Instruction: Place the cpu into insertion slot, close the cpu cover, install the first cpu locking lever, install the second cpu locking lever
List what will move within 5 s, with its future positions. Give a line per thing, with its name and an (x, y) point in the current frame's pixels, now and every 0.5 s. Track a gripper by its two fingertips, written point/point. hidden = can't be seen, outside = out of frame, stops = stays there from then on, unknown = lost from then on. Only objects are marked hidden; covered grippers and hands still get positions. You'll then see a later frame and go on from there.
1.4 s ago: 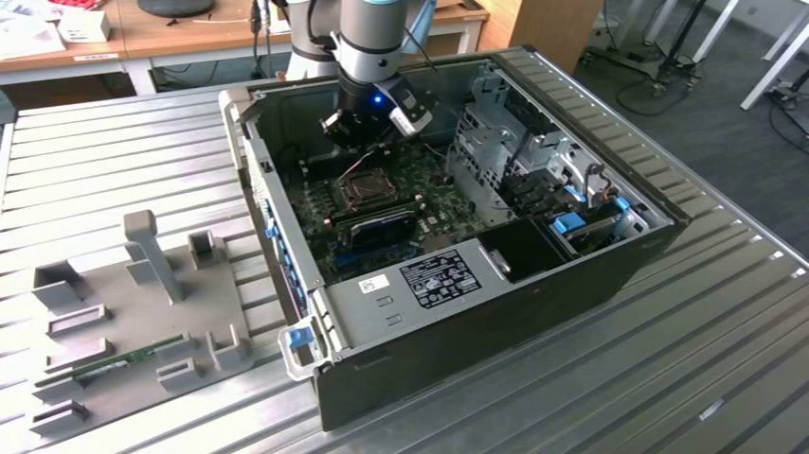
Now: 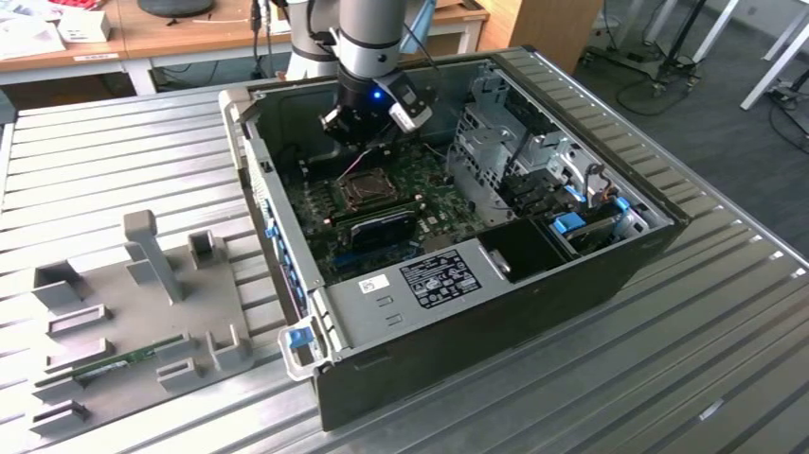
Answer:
gripper: (360, 157)/(360, 157) (360, 156)/(360, 156) (360, 154)/(360, 154) (360, 152)/(360, 152) (360, 149)/(360, 149) (360, 147)/(360, 147) (360, 144)/(360, 144) (360, 141)/(360, 141) stops

